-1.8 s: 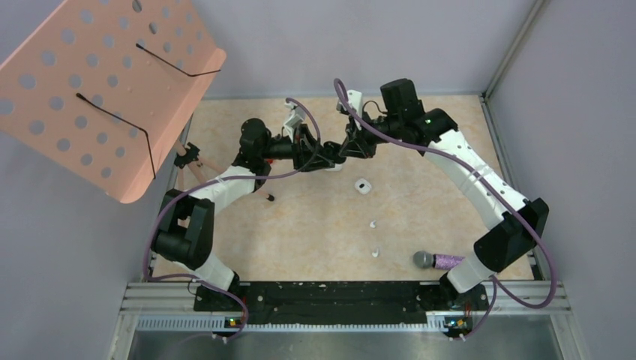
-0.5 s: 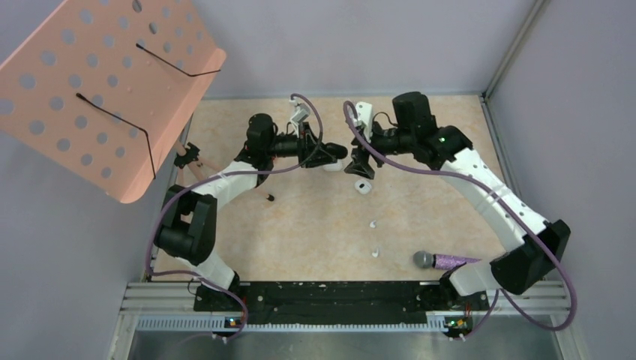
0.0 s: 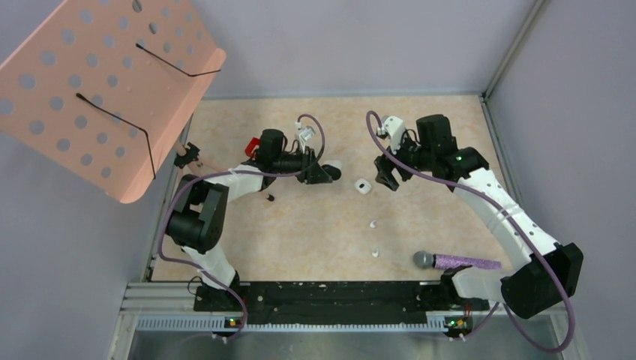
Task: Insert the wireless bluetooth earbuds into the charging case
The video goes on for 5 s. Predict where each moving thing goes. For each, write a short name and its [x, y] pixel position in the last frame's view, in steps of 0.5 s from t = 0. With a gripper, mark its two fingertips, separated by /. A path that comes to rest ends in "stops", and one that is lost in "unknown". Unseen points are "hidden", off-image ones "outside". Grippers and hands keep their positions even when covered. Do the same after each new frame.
white charging case: [363, 186] [363, 186] [363, 186] [363, 186] [363, 186] hidden hidden hidden hidden [341, 148] [339, 147]
robot's left gripper: [330, 178]/[332, 179] [325, 188]/[329, 188] [323, 183]/[338, 184] [301, 166]/[323, 173] [292, 179]/[314, 186] [285, 176]/[307, 180] [287, 175]/[308, 178] [289, 174]/[309, 176] [321, 146]/[330, 151] [339, 145]/[343, 150] [349, 147]/[351, 150]
robot's right gripper: [377, 178]/[392, 158] [377, 173]/[394, 155] [377, 177]/[394, 159] [374, 184]/[388, 168] [360, 192]/[371, 178] [359, 192]/[368, 182] [362, 195]/[371, 185] [363, 194]/[370, 185] [361, 156]/[366, 143] [355, 157]/[359, 144] [351, 154]/[356, 141]

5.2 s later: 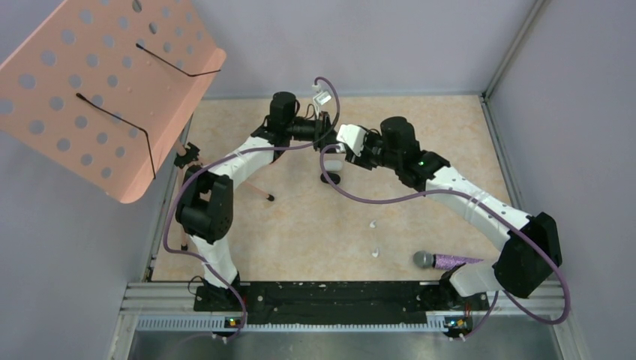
white charging case: [339, 147] [340, 144] [344, 135] [343, 141] [344, 145] [343, 146] [346, 147] [343, 143] [343, 141] [346, 143] [333, 138]
robot's left gripper: [350, 148]/[351, 150] [349, 144]/[350, 147] [345, 138]/[345, 144] [349, 143]/[347, 150] [348, 148]/[347, 154] [348, 149]/[347, 155] [348, 149]/[347, 155] [348, 146]/[347, 152] [347, 145]/[347, 151] [348, 147]/[348, 153] [339, 141]/[339, 146]
robot's right gripper: [351, 153]/[356, 140] [351, 155]/[357, 135] [354, 145]/[359, 131] [348, 146]/[349, 140] [348, 150]/[349, 145] [347, 139]/[351, 130] [349, 138]/[354, 124] [349, 146]/[353, 133] [349, 140]/[353, 129] [348, 137]/[353, 126] [362, 150]/[368, 134]

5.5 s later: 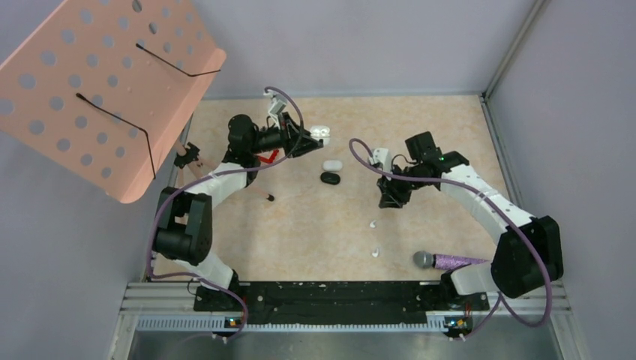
white charging case: [320, 133] [308, 131] [305, 130] [304, 129] [303, 129] [303, 130] [304, 132] [304, 134] stops
robot's left gripper: [321, 139]/[322, 143] [310, 137]/[312, 139] [307, 137]/[310, 139] [305, 135]/[308, 137] [305, 135]/[308, 137] [305, 135]/[308, 137] [305, 137]/[308, 139] [305, 140]/[308, 142] stops
robot's right gripper: [379, 205]/[382, 199] [374, 220]/[374, 215] [377, 227]/[377, 224] [372, 230]/[372, 224] [372, 230]/[372, 223] [371, 225]/[371, 224] [371, 222]/[372, 217] [371, 223]/[373, 218] [376, 227]/[378, 222] [377, 226]/[378, 223] [371, 210]/[372, 207]

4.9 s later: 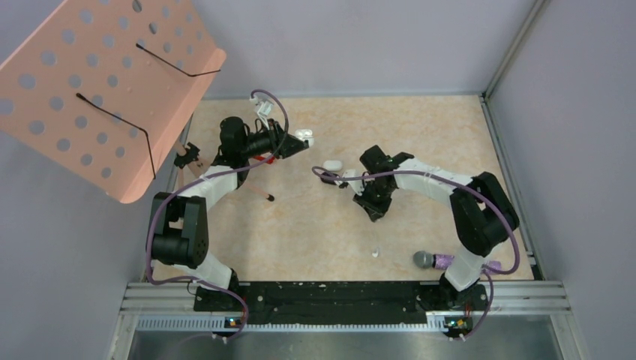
white charging case: [304, 136] [318, 135] [329, 140] [330, 139] [329, 133] stops
white earbud: hidden [351, 152] [338, 136] [330, 129] [327, 127] [326, 125] [325, 128] stops
robot's left gripper: [305, 143]/[308, 144] [317, 141]/[319, 144] [332, 146]/[333, 151] [335, 140]/[335, 147] [335, 136]/[336, 143] stops
robot's right gripper: [373, 219]/[374, 216] [358, 167]/[359, 164] [338, 130]/[339, 127] [328, 127]/[329, 124] [327, 126]/[328, 124] [327, 126]/[328, 124] [326, 127]/[327, 125] [328, 131]/[333, 123] [335, 130]/[341, 118] [328, 129]/[336, 115] [327, 130]/[335, 115]

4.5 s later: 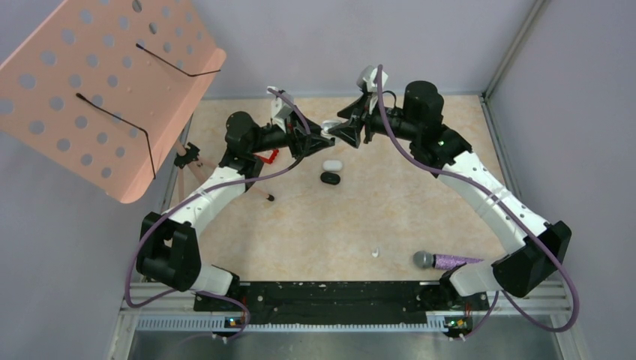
white charging case: [330, 128] [329, 130] [330, 132] [322, 126] [313, 123] [308, 123] [302, 122] stops
white earbud: [328, 130] [327, 132] [328, 133] [320, 127] [312, 124] [307, 124] [301, 123] stops
robot's left gripper: [333, 134]/[335, 141] [333, 135]/[334, 142] [333, 137]/[334, 144] [323, 130]/[326, 135] [311, 129]/[314, 133] [305, 128]/[309, 131] stops
robot's right gripper: [328, 129]/[336, 115] [327, 130]/[335, 115] [334, 137]/[343, 120] [369, 184]/[372, 174] [376, 237]/[376, 231] [380, 257]/[376, 251] [376, 256]/[372, 250] [370, 248]/[368, 243] [374, 256]/[371, 245] [369, 259]/[367, 247] [362, 255]/[362, 243]

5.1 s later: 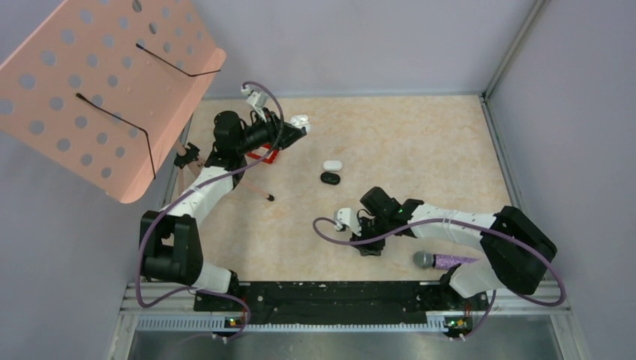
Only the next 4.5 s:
white charging case: [299, 123] [299, 123] [299, 123] [299, 124] [299, 126] [299, 127] [301, 129] [319, 140] [333, 164] [341, 173]
white earbud: [298, 124] [298, 124] [298, 124] [298, 125] [298, 127] [298, 128] [300, 130] [318, 141] [332, 166] [340, 175]
robot's left gripper: [301, 129]/[305, 131] [301, 129]/[305, 131] [301, 129]/[305, 131] [301, 129]/[305, 131] [301, 132]/[305, 134] [301, 133]/[305, 135] [302, 134]/[305, 136] [319, 145]/[321, 151] [334, 167]/[335, 174] [343, 173]/[344, 181]
robot's right gripper: [362, 253]/[362, 242] [367, 249]/[367, 237] [368, 247]/[368, 239] [373, 247]/[373, 237] [368, 248]/[366, 238] [368, 247]/[366, 239] [370, 246]/[369, 242] [366, 205]/[367, 200] [362, 184]/[364, 181] [358, 182]/[361, 180]

